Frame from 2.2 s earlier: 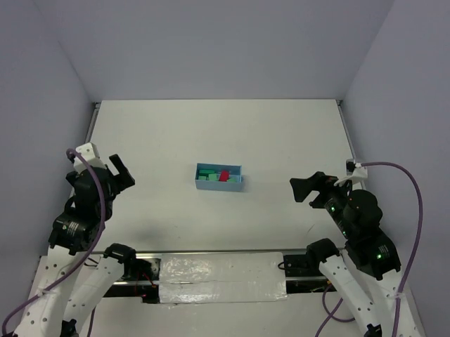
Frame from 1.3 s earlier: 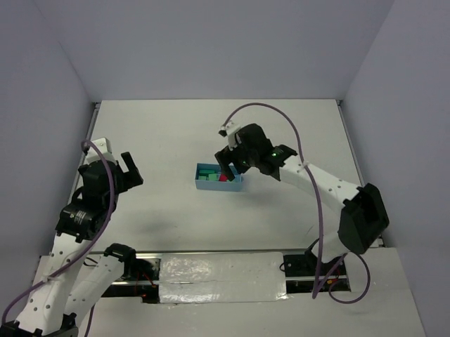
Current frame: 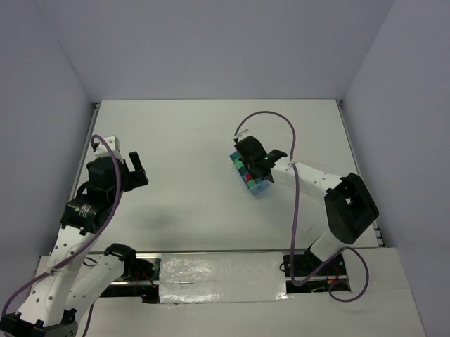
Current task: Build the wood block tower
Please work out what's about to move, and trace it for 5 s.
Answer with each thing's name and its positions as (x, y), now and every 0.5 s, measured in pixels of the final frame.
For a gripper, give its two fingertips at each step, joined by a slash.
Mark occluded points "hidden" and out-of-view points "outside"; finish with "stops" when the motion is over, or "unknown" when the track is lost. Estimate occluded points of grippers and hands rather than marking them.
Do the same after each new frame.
blue plastic bin: (250, 173) (276, 161) (292, 154) (281, 161) (282, 162) (282, 162) (282, 162) (282, 159) (282, 151) (281, 150) (295, 141)
red triangular block: (249, 176) hidden hidden hidden hidden hidden hidden hidden hidden hidden (287, 145)
plain green cube: (252, 184) hidden hidden hidden hidden hidden hidden hidden hidden (266, 164) (264, 164)
green notched block: (239, 164) hidden hidden hidden hidden hidden hidden hidden hidden (263, 147) (263, 147)
robot's left gripper: (115, 175)/(142, 169) (115, 175)/(142, 169) (115, 175)/(142, 169) (116, 175)/(142, 169) (118, 174)/(145, 169) (121, 174)/(148, 170) (123, 173)/(150, 170) stops
robot's right gripper: (260, 169)/(260, 169) (306, 161)/(306, 161) (292, 160)/(292, 160) (266, 161)/(284, 152) (272, 136)/(294, 142) (269, 151)/(290, 159) (274, 154)/(295, 162) (272, 157)/(289, 161) (273, 146)/(290, 145) (276, 147)/(293, 144) (287, 138)/(299, 146)

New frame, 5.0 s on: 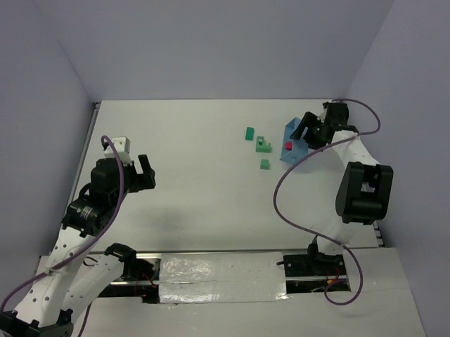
blue plastic bin: (296, 141) (278, 143) (278, 139) (284, 139) (300, 137) (299, 138) (298, 139) (299, 140) (301, 140) (305, 135) (308, 131)
red triangular block: (288, 145) (271, 145) hidden (243, 163) stops
robot's left gripper: (126, 173)/(153, 171) (127, 173)/(153, 171) (127, 173)/(153, 171) (126, 173)/(153, 171) (128, 173)/(154, 172) (133, 174)/(159, 174) (135, 174)/(161, 174) (135, 174)/(161, 174) (135, 174)/(161, 174) (136, 174)/(162, 175) (139, 175)/(165, 176)
robot's right gripper: (291, 137)/(305, 145) (270, 140)/(286, 143) (270, 135)/(287, 132) (269, 140)/(287, 139) (286, 132)/(295, 139) (282, 134)/(291, 142) (297, 131)/(313, 142) (287, 124)/(301, 127) (294, 141)/(295, 141) (296, 134)/(296, 134) (303, 131)/(304, 131)

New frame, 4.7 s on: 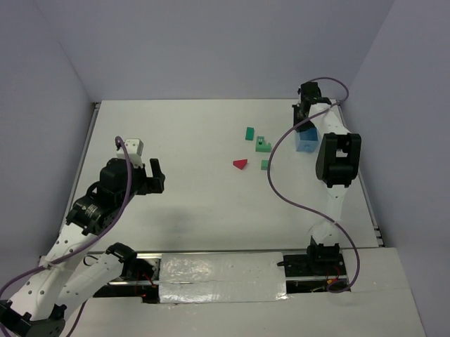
plain green cube: (265, 165) (265, 165) (265, 165) (265, 165) (265, 165) (263, 164) hidden (180, 199) (181, 202) (181, 202) hidden
robot's left gripper: (137, 175)/(163, 176) (140, 176)/(166, 177) (141, 176)/(166, 177) (139, 175)/(164, 176) (139, 176)/(165, 177) (139, 176)/(165, 177) (122, 177)/(149, 173) (87, 186)/(114, 173) (92, 183)/(120, 172) stops
robot's right gripper: (299, 132)/(299, 132) (298, 134)/(307, 134) (283, 105)/(306, 109) (258, 160)/(277, 163) (261, 163)/(272, 164) (255, 163)/(261, 162) (197, 192)/(200, 186) (177, 199)/(178, 193) (177, 202)/(185, 181) (172, 188)/(193, 186) (174, 195)/(187, 194)

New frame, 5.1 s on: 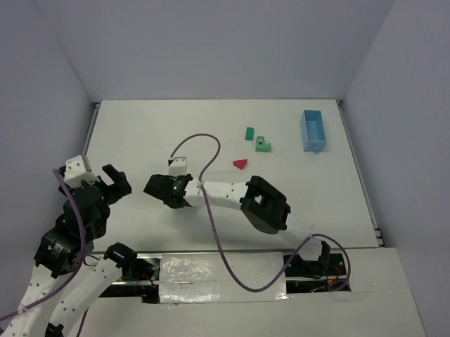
green cube with letter: (260, 140) (260, 140) (260, 140) (260, 140) (260, 140) (260, 140) (258, 140) (259, 141) (253, 140) (225, 176) (206, 200)
robot's left gripper: (95, 183)/(122, 172) (96, 182)/(123, 172) (97, 182)/(124, 172) (100, 181)/(128, 172) (102, 180)/(129, 171) (104, 179)/(132, 171) stops
robot's right gripper: (173, 196)/(186, 195) (176, 198)/(184, 197) (184, 202)/(192, 199) (180, 204)/(199, 197) (226, 139)/(248, 142) (252, 135)/(269, 136) (252, 136)/(264, 136) (257, 138)/(264, 138) (254, 123)/(261, 123) (215, 177)/(222, 176) (198, 195)/(206, 194)

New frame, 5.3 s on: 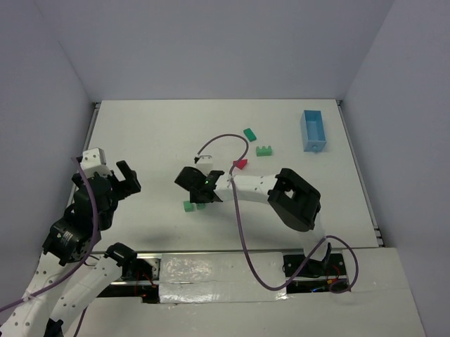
robot's right gripper: (196, 197)/(204, 197) (192, 198)/(207, 198) (181, 197)/(204, 196) (184, 201)/(207, 199) (183, 201)/(206, 200) (184, 206)/(206, 204) stops

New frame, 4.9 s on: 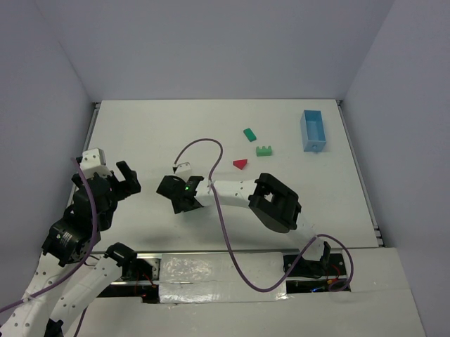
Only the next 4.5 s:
green notched block: (264, 151) (264, 151) (264, 151) (264, 151) hidden (262, 152) (263, 152) (252, 160) (214, 183) (203, 199)
robot's left gripper: (106, 179)/(134, 171) (106, 178)/(134, 171) (107, 178)/(135, 171) (107, 178)/(135, 171) (108, 178)/(135, 171) (114, 177)/(141, 171) (117, 176)/(145, 172) (125, 176)/(152, 173) (179, 183)/(194, 179) (192, 189)/(202, 186)
robot's right gripper: (182, 207)/(198, 202) (184, 204)/(199, 199) (184, 198)/(203, 193) (189, 194)/(211, 189) (238, 162)/(260, 164) (256, 153)/(276, 154) (255, 150)/(269, 150) (254, 154)/(269, 153) (211, 190)/(222, 176) (200, 208)/(208, 190)

